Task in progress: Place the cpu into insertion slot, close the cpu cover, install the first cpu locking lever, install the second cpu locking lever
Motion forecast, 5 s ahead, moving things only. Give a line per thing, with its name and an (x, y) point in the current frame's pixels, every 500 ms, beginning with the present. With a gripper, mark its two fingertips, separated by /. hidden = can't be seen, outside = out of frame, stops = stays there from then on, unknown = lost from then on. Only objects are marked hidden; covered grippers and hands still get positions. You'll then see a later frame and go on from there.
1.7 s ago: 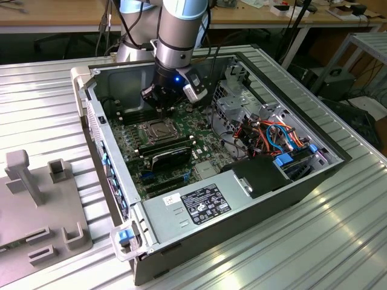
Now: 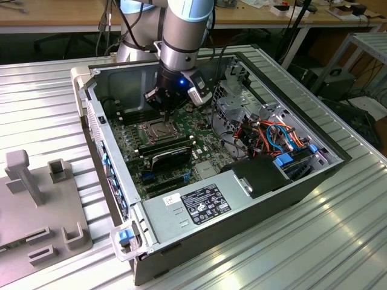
gripper: (167, 118)/(167, 118) (169, 119)/(168, 119) (170, 122)/(170, 122) (171, 124)/(171, 124) (172, 123)/(172, 123) (173, 123)/(172, 123) (173, 125)/(173, 125) (175, 126)/(175, 126) (177, 128)/(177, 129) (177, 131)/(176, 131) (172, 132)/(172, 132)

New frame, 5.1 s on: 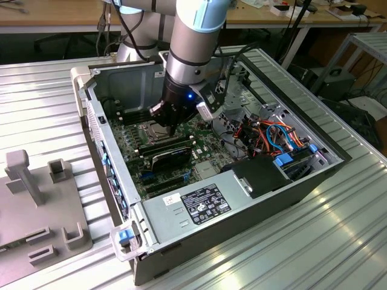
gripper: (171, 132)/(171, 132) (168, 133)/(168, 133) (166, 135)/(166, 135) (164, 136)/(164, 136) (161, 137)/(161, 137) (157, 139)/(157, 139) (155, 140)/(154, 140) (152, 140)/(152, 140) stops

